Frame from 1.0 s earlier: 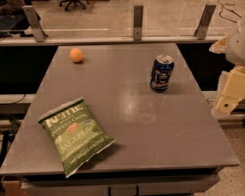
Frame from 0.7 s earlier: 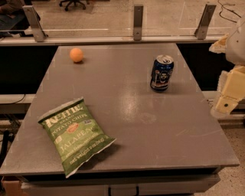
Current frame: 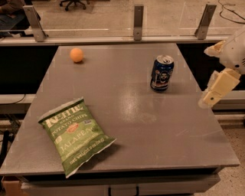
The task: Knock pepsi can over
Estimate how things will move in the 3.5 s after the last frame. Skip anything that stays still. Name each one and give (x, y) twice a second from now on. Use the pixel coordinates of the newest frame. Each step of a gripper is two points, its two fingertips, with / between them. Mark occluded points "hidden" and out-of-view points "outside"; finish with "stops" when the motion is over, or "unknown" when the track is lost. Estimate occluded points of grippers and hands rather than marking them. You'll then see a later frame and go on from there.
blue Pepsi can: (162, 73) (162, 73) (162, 73) (158, 74) (148, 77) (129, 98) (127, 102) (125, 101)
robot gripper: (201, 105)/(205, 51) (187, 101)/(193, 54) (173, 97)/(181, 56) (155, 94)/(164, 54) (133, 90)/(143, 50) (118, 87)/(129, 46) (116, 84)/(126, 44) (140, 78)/(151, 37)

